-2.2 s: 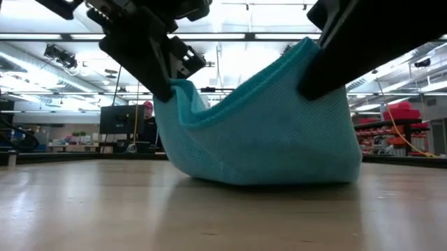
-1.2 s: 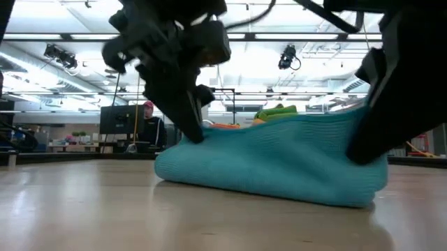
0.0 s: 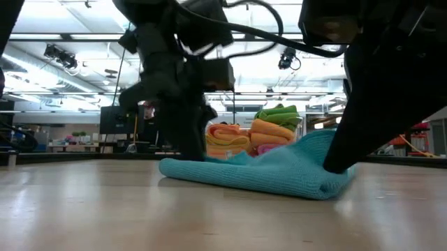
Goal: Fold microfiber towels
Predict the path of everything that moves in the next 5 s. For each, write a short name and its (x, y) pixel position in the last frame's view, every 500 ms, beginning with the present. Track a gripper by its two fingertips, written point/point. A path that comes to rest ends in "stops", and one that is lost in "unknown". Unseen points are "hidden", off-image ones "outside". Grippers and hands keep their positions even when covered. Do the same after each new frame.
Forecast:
teal microfiber towel: (264, 170) (264, 171) (264, 172) (259, 173) (254, 175) (252, 176) (252, 176) (252, 176) (255, 176) (257, 173) (254, 165)
robot's left gripper: (204, 168)/(203, 169) (214, 152)/(204, 156) (211, 143)/(195, 144) (210, 170)/(198, 174) (207, 166)/(196, 169) (194, 153)/(170, 160) (194, 145)/(163, 165) (192, 159)/(164, 180) (186, 165)/(171, 177) (175, 171)/(172, 173) (175, 138)/(171, 139)
robot's right gripper: (331, 169)/(333, 167) (385, 194)/(374, 183) (343, 132)/(331, 127) (311, 171)/(308, 163) (332, 197)/(328, 187) (330, 195)/(326, 185) (326, 193)/(322, 183) (323, 191)/(321, 182) (323, 191)/(320, 182) (332, 139)/(327, 142) (254, 80)/(260, 89)

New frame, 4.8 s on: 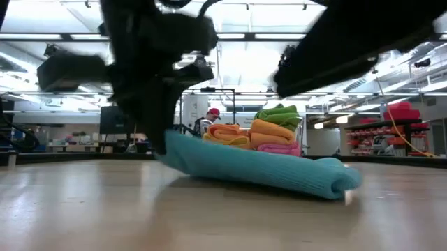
teal microfiber towel: (257, 169) (250, 160) (243, 148) (242, 143) (242, 145) (241, 147) (238, 150) (225, 156) (214, 164) (222, 152) (209, 152)
robot's left gripper: (168, 155)/(166, 156) (168, 136)/(167, 136) (168, 122)/(167, 122) (177, 104)/(176, 104) (177, 107)/(175, 106) (176, 107)/(174, 106) (174, 108)/(171, 108) (136, 129)/(128, 129) (118, 134)/(60, 139) (103, 137)/(48, 149) (123, 122)/(90, 131)
robot's right gripper: (279, 85)/(281, 94) (252, 88)/(259, 96) (240, 114)/(249, 114) (215, 96)/(235, 101) (172, 109)/(205, 106) (196, 140)/(226, 129) (237, 169)/(257, 153) (259, 177)/(261, 171) (261, 175)/(260, 170) (302, 159)/(295, 153) (292, 150)/(284, 144)

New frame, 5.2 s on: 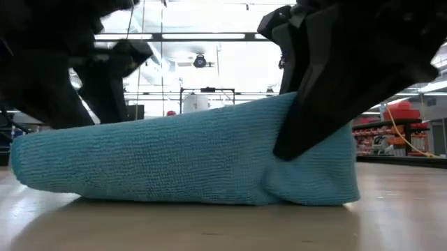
teal microfiber towel: (199, 155) (190, 160) (192, 155) (194, 150) (192, 151) (191, 151) (189, 145) (186, 139) (179, 155) (187, 150) (202, 134)
robot's left gripper: (131, 142)/(108, 153) (125, 174)/(106, 186) (116, 177)/(94, 189) (96, 129)/(70, 135) (71, 163)/outside (103, 169)/(39, 188) (121, 180)/(92, 197) (96, 131)/(87, 132) (83, 155)/(77, 156) (99, 151)/(96, 151) (115, 116)/(112, 114)
robot's right gripper: (282, 152)/(277, 147) (269, 156)/(267, 152) (264, 135)/(263, 133) (269, 141)/(268, 139) (265, 140)/(265, 139) (264, 140)/(264, 139) (263, 140)/(263, 139) (252, 124)/(251, 123) (209, 188)/(209, 188) (220, 164)/(221, 169) (247, 113)/(246, 130)

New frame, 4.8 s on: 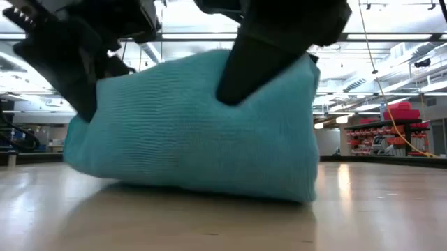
teal microfiber towel: (200, 127) (205, 146) (209, 158) (210, 164) (211, 167) (208, 166) (207, 169) (207, 170) (207, 170) (209, 171) (210, 173)
robot's left gripper: (103, 127)/(97, 123) (120, 123)/(115, 120) (135, 145)/(132, 144) (145, 154)/(139, 151) (167, 137)/(151, 132) (168, 117)/(145, 113) (169, 134)/(150, 131) (172, 158)/(158, 159) (170, 158)/(158, 160) (169, 159)/(157, 160) (172, 126)/(161, 124)
robot's right gripper: (227, 99)/(227, 110) (262, 117)/(259, 144) (299, 134)/(289, 148) (285, 152)/(279, 159) (297, 176)/(292, 180) (292, 179)/(296, 184) (295, 166)/(299, 173) (284, 90)/(284, 102) (185, 118)/(191, 125) (215, 167)/(219, 170) (227, 124)/(228, 136)

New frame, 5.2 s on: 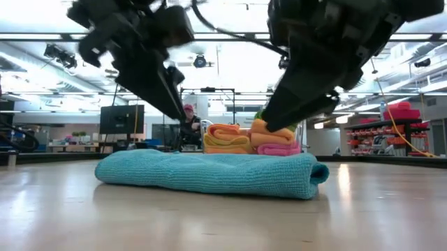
teal microfiber towel: (211, 174) (211, 174) (211, 174) (218, 168) (226, 159) (231, 156) (239, 160) (250, 165) (262, 170) stops
robot's left gripper: (186, 119)/(179, 117) (180, 162)/(172, 157) (180, 172)/(173, 169) (184, 169)/(183, 169) (193, 133)/(193, 132) (200, 112)/(193, 111) (180, 140)/(166, 136) (195, 127)/(186, 123) (209, 124)/(197, 120) (220, 122)/(210, 118) (223, 136)/(216, 135)
robot's right gripper: (261, 120)/(264, 130) (299, 155)/(307, 161) (293, 179)/(303, 184) (287, 175)/(288, 175) (290, 131)/(290, 131) (287, 129)/(287, 130) (285, 128)/(285, 128) (314, 142)/(313, 143) (372, 158)/(367, 163) (318, 124)/(319, 137) (324, 158)/(325, 167)

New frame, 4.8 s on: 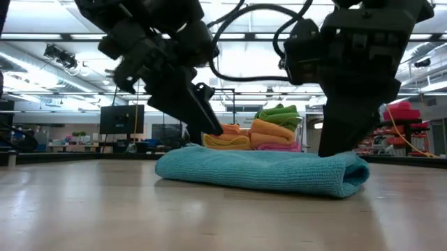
teal microfiber towel: (264, 171) (265, 170) (264, 165) (270, 157) (277, 149) (284, 151) (286, 157) (291, 160) (295, 161) (299, 163) (300, 163)
robot's left gripper: (222, 133)/(213, 132) (225, 136)/(217, 135) (226, 139)/(215, 134) (209, 158)/(203, 157) (219, 128)/(218, 127) (236, 117)/(235, 116) (245, 142)/(244, 142) (256, 140)/(254, 143) (263, 129)/(263, 134) (263, 134)/(260, 138) (255, 142)/(241, 148)
robot's right gripper: (323, 156)/(326, 165) (325, 162)/(326, 164) (317, 146)/(317, 146) (320, 147)/(320, 148) (327, 121)/(327, 121) (341, 127)/(340, 128) (339, 143)/(339, 143) (347, 160)/(347, 162) (356, 149)/(359, 153) (351, 123)/(352, 126) (326, 113)/(311, 116)

